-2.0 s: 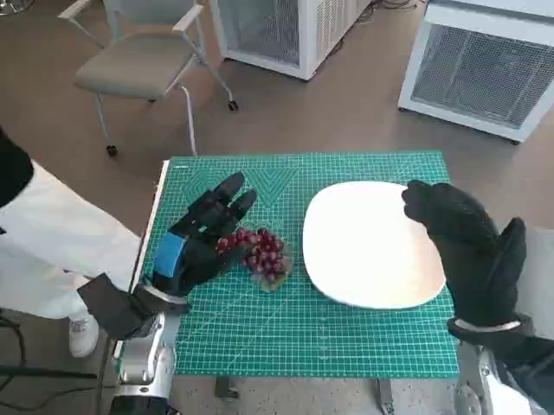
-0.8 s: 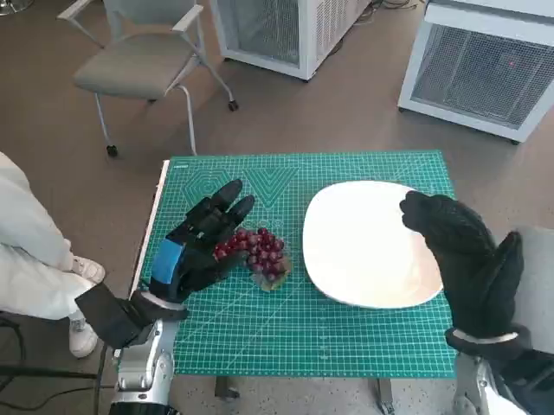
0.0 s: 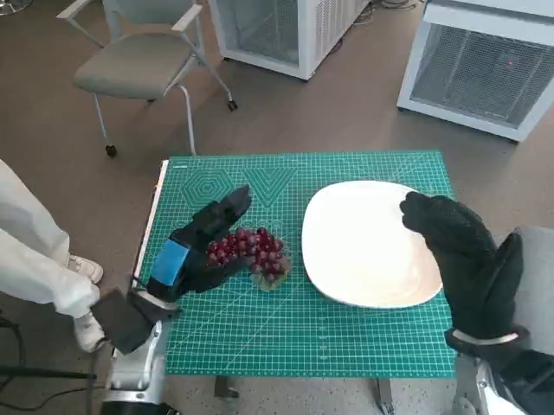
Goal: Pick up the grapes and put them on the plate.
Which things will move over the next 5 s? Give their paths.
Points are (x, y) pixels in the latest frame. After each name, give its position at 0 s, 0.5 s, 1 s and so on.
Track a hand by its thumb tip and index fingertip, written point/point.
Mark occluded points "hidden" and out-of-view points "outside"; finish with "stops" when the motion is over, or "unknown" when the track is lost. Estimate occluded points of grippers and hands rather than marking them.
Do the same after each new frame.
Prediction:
left black-gloved robot hand: (251, 260)/(248, 199) (239, 284)/(248, 204) (243, 299)/(254, 215) (249, 294)/(263, 218) (255, 283)/(271, 219) (258, 277)/(275, 220) (258, 273)/(274, 221) (259, 269)/(275, 223) (259, 265)/(277, 224) (258, 262)/(276, 224) (257, 252)/(276, 216)

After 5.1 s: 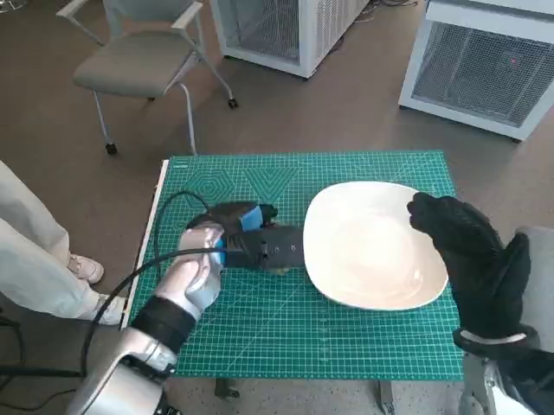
bunch of red grapes: (254, 240) (253, 231) (253, 221) (268, 218) (328, 212) (377, 207) hidden hidden (372, 242) (361, 259) (361, 259)
left black-gloved robot hand: (257, 248)/(275, 213) (255, 242)/(276, 203) (254, 236)/(277, 194) (269, 234)/(292, 192) (328, 229)/(350, 189) (381, 226)/(405, 191) (382, 230)/(407, 194) (383, 233)/(409, 197) (377, 241)/(403, 204) (382, 241)/(412, 191) (381, 225)/(414, 160)
right black-gloved robot hand: (522, 235)/(419, 196) (522, 234)/(419, 195) (521, 232)/(418, 193) (522, 233)/(419, 193) (529, 235)/(425, 193) (542, 243)/(435, 196) (548, 245)/(440, 196) (552, 247)/(446, 196) (552, 248)/(446, 197) (551, 247)/(445, 197) (548, 246)/(441, 197)

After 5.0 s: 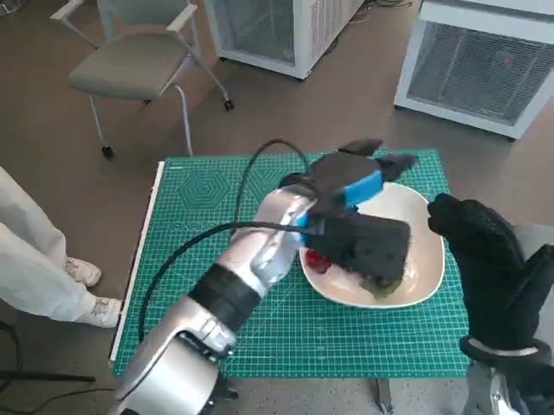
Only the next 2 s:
left black-gloved robot hand: (381, 225)/(414, 160) (348, 204)/(360, 125) (293, 218)/(293, 162) (268, 246)/(267, 187) (257, 250)/(258, 188)
right black-gloved robot hand: (548, 246)/(441, 197) (547, 242)/(440, 195) (543, 237)/(436, 189) (536, 233)/(432, 188) (535, 231)/(431, 186)

